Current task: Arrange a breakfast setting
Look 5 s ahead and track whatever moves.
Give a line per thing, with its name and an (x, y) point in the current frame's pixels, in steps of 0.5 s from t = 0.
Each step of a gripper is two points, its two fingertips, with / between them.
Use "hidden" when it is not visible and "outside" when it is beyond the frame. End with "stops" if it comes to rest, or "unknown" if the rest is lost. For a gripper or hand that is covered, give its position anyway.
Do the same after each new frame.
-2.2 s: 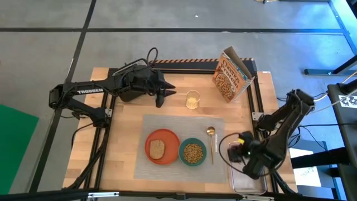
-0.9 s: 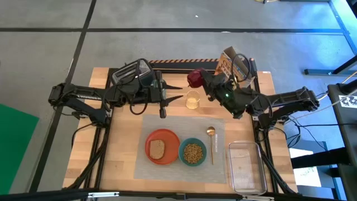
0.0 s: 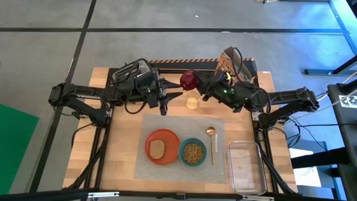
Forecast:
dark red apple: (190, 80) (190, 80) (190, 80) (189, 79) (188, 79) (184, 87) (178, 106) (172, 125) (169, 134) (168, 138) (170, 142)
robot's left gripper: (182, 86)/(183, 92) (184, 85)/(185, 90) (184, 85)/(185, 88) (185, 86)/(185, 87) (184, 84)/(184, 85) (178, 84)/(178, 84) (175, 111)/(175, 111) (173, 125)/(173, 126) (169, 132)/(169, 132) (168, 131)/(168, 133) (167, 126)/(168, 129)
robot's right gripper: (194, 71)/(192, 78) (194, 72)/(192, 78) (194, 72)/(192, 78) (191, 73)/(190, 80) (193, 72)/(194, 77) (202, 67)/(201, 72) (214, 70)/(211, 70) (204, 90)/(205, 87) (203, 100)/(208, 95) stops

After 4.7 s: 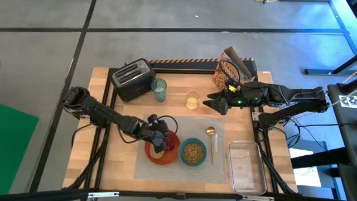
teal glass of milk: (159, 90) (159, 90) (159, 90) (159, 90) (159, 90) (159, 90) (159, 90) (160, 90) (160, 93) (159, 104) (162, 116)
robot's left gripper: (168, 131)/(168, 133) (164, 112)/(166, 115) (143, 73)/(146, 75) (149, 70)/(151, 72) (156, 74)/(158, 76) (160, 71)/(163, 76) (162, 75)/(163, 81) (160, 80)/(160, 83) (161, 84)/(161, 84) (160, 92)/(160, 92) (163, 112)/(163, 113)
robot's right gripper: (203, 102)/(208, 97) (203, 102)/(208, 97) (203, 100)/(208, 95) (204, 104)/(211, 97) (201, 114)/(210, 107) stops

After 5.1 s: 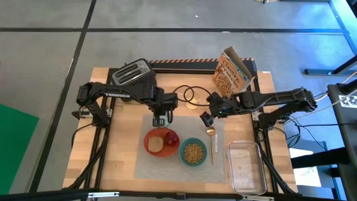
dark red apple: (171, 138) (170, 139) (169, 141) (167, 142) (168, 144) stops
gold spoon: (211, 141) (212, 142) (212, 142) (213, 142) (213, 142) (213, 142) (213, 142) (213, 142) (211, 144) (210, 144) (212, 126)
orange plate: (162, 142) (161, 144) (160, 146) (158, 148) (159, 150) stops
robot's left gripper: (163, 112)/(163, 112) (164, 110)/(164, 111) (163, 104)/(163, 105) (162, 112)/(162, 112) (163, 112)/(164, 115) (163, 104)/(164, 108) (161, 103)/(163, 107) (161, 103)/(162, 107) (161, 103)/(162, 107) (161, 103)/(162, 107) (165, 102)/(166, 105)
robot's right gripper: (200, 116)/(209, 109) (200, 117)/(209, 109) (200, 116)/(209, 109) (200, 116)/(209, 109) (207, 129)/(216, 119) (213, 138)/(219, 130) (212, 136)/(218, 129) (208, 134)/(214, 128) (210, 133)/(212, 130) (209, 131)/(209, 131) (212, 124)/(212, 124)

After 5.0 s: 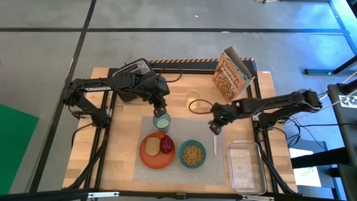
gold spoon: (212, 126) (204, 105) (197, 92) (195, 88) (195, 86) (177, 82) (182, 81) (187, 87) (190, 89) (193, 91) (195, 93)
robot's left gripper: (165, 102)/(166, 105) (186, 89)/(188, 93) (191, 92)/(193, 95) (192, 93)/(193, 97) (191, 94)/(191, 95) (170, 90)/(170, 90) (176, 73)/(175, 74) (184, 79)/(184, 79) (190, 77)/(188, 78) (193, 82)/(191, 82) (193, 84)/(192, 84)
robot's right gripper: (212, 124)/(212, 124) (212, 92)/(212, 92) (209, 78)/(209, 78) (207, 76)/(207, 76) (207, 76)/(207, 76) (205, 84)/(211, 78) (205, 84)/(211, 79) (211, 81)/(217, 77) stops

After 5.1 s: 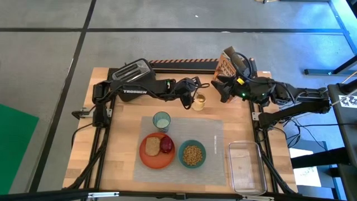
robot's left gripper: (193, 83)/(192, 84) (195, 83)/(190, 85) (191, 71)/(187, 76) (182, 84)/(182, 90) (155, 106)/(155, 106) (152, 120)/(152, 120) (142, 117)/(142, 117) (139, 117)/(139, 117) (135, 110)/(135, 110) (137, 116)/(137, 116) (138, 118)/(138, 118)
robot's right gripper: (212, 82)/(217, 77) (211, 82)/(217, 78) (212, 80)/(217, 76) (198, 102)/(199, 100) (206, 109)/(206, 109) (214, 110)/(214, 110) (228, 108)/(228, 108) stops

